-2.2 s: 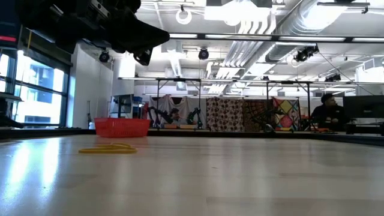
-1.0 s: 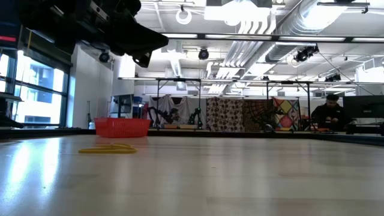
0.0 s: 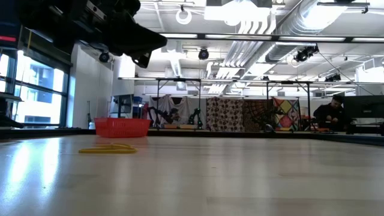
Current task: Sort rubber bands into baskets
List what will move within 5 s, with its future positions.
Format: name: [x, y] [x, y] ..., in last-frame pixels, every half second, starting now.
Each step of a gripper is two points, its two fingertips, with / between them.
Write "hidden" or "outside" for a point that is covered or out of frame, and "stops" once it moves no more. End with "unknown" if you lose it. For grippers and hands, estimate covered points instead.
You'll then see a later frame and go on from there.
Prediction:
robot's left gripper: [166, 42]/[166, 42] [165, 40]/[165, 40] [165, 40]/[165, 40] [165, 40]/[165, 40] [163, 42]/[163, 42] [158, 67]/[158, 67] [145, 78]/[142, 76] [126, 120]/[121, 120] [123, 141]/[118, 143] [119, 151]/[113, 153] [114, 144]/[113, 144]
robot's right gripper: outside outside outside outside [295, 83]/[295, 83] [232, 102]/[232, 102] [230, 104]/[230, 104] [225, 98]/[225, 98] [225, 93]/[225, 93] [226, 89]/[226, 89] [226, 89]/[226, 89]

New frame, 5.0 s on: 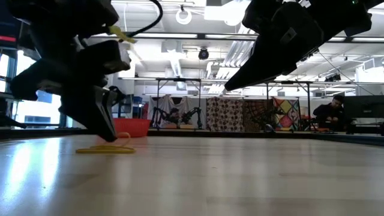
yellow rubber band: [107, 146] [116, 112] [35, 29] [14, 28] hidden hidden hidden hidden hidden hidden hidden
robot's left gripper: [114, 144]/[113, 144] [114, 80]/[114, 80] outside outside outside outside outside outside outside outside outside

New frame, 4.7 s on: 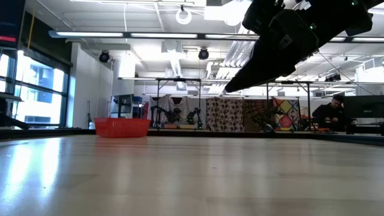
robot's left gripper: outside outside outside outside outside [135, 20]/[135, 20] [170, 47]/[170, 47] [179, 47]/[179, 47] [165, 46]/[165, 46] [140, 45]/[140, 45] [113, 50]/[113, 50]
robot's right gripper: [226, 91]/[226, 91] [226, 91]/[226, 91] [226, 91]/[226, 91] [226, 91]/[226, 91] [217, 82]/[217, 82] [217, 82]/[217, 82] [237, 63]/[237, 63] [251, 63]/[251, 63] [269, 63]/[269, 63] [276, 70]/[276, 70] [280, 66]/[280, 66]

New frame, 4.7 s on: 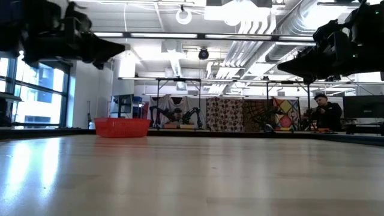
robot's left gripper: [128, 49]/[128, 49] [105, 53]/[105, 53] [104, 48]/[104, 48] [103, 53]/[103, 53] [100, 53]/[100, 53] [102, 63]/[102, 63] stops
robot's right gripper: [278, 67]/[278, 67] [282, 66]/[282, 66] [284, 61]/[284, 61] [284, 61]/[284, 61] [287, 78]/[287, 78] [289, 84]/[289, 84] [291, 75]/[291, 75] stops

